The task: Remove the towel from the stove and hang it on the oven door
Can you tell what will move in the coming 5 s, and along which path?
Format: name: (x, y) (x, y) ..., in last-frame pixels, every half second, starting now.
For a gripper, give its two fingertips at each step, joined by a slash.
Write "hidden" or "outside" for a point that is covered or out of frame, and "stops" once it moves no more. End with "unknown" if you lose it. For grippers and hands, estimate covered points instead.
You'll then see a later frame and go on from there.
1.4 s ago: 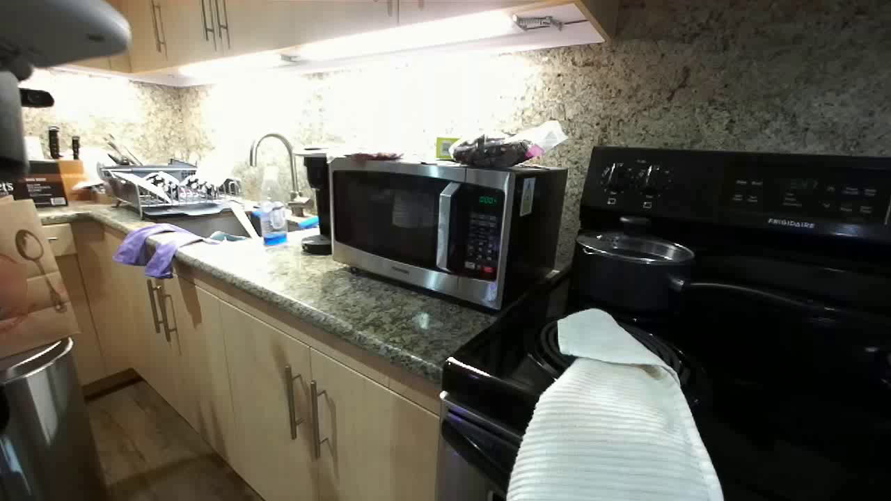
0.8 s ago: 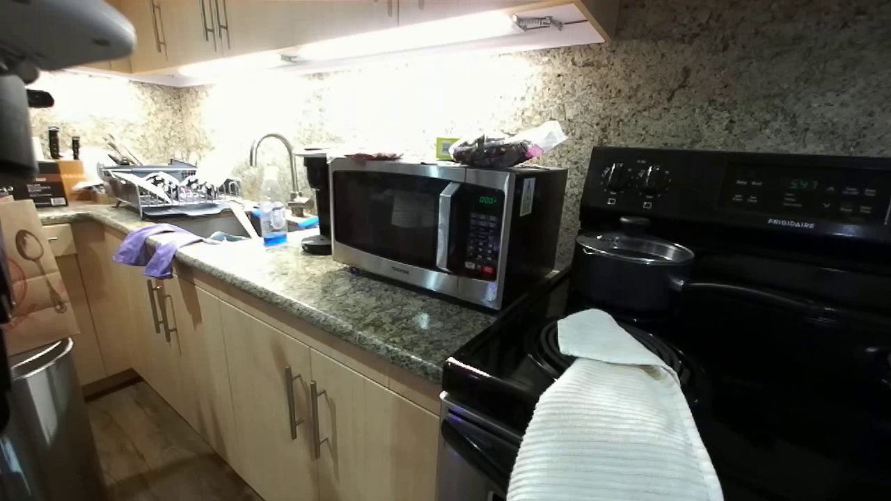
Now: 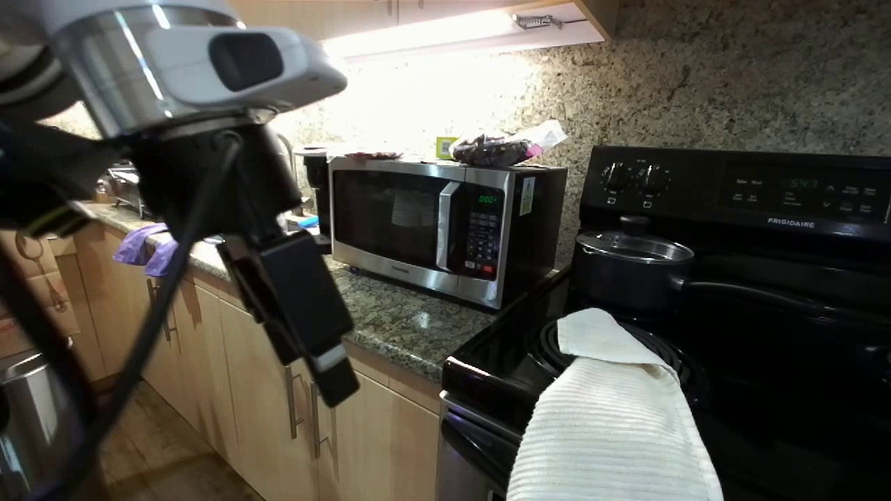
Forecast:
white ribbed towel: (614, 429) (614, 429) (614, 429) (614, 429) (614, 429) (613, 427) (601, 431) (601, 442) (574, 452) (562, 449) (586, 441)
black robot gripper: (340, 397)/(287, 358) (425, 426)/(372, 386) (511, 455)/(457, 415) (578, 476)/(525, 434) (594, 480)/(544, 440) (585, 464)/(569, 453) (581, 421)/(571, 414) (581, 419)/(571, 411) (557, 426)/(546, 418) (540, 423)/(531, 415) (557, 410)/(547, 403)

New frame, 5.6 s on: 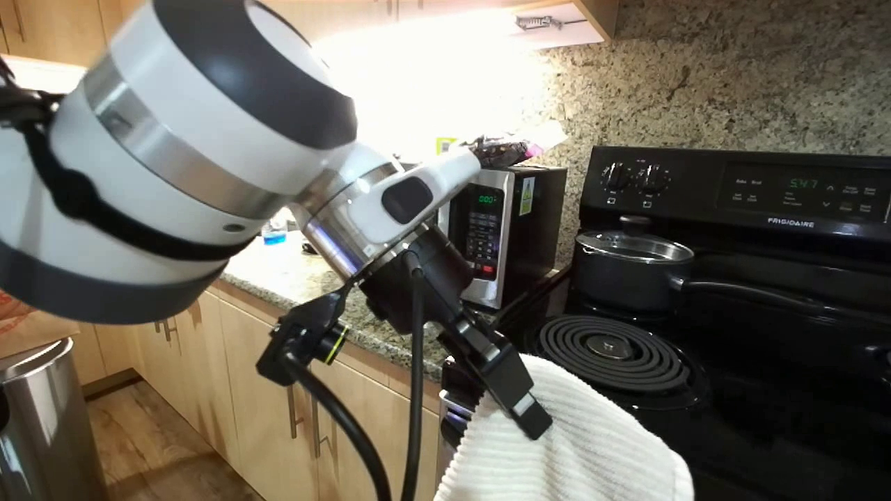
white ribbed towel: (560, 448) (544, 471) (564, 484) (672, 459) (639, 453) (581, 477) (602, 475) (620, 476) (614, 477) (596, 483) (574, 483)
black robot gripper: (539, 430)/(530, 423) (514, 469)/(506, 464) (526, 496)/(517, 495) (664, 459)/(651, 452) (617, 435)/(607, 428) (581, 496)/(572, 496) (616, 500)/(606, 495) (644, 493)/(633, 486) (642, 500)/(631, 499) (653, 500)/(611, 495) (654, 478)/(575, 459)

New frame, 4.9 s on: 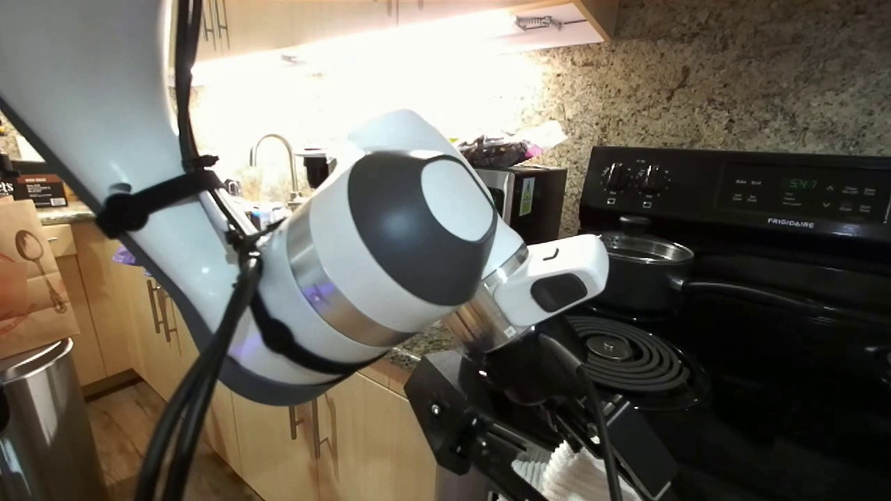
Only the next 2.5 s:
black robot gripper: (668, 500)/(589, 482) (613, 414)/(536, 399) (559, 328)/(483, 315) (498, 267)/(426, 257) (455, 264)/(387, 251) (454, 264)/(386, 252)

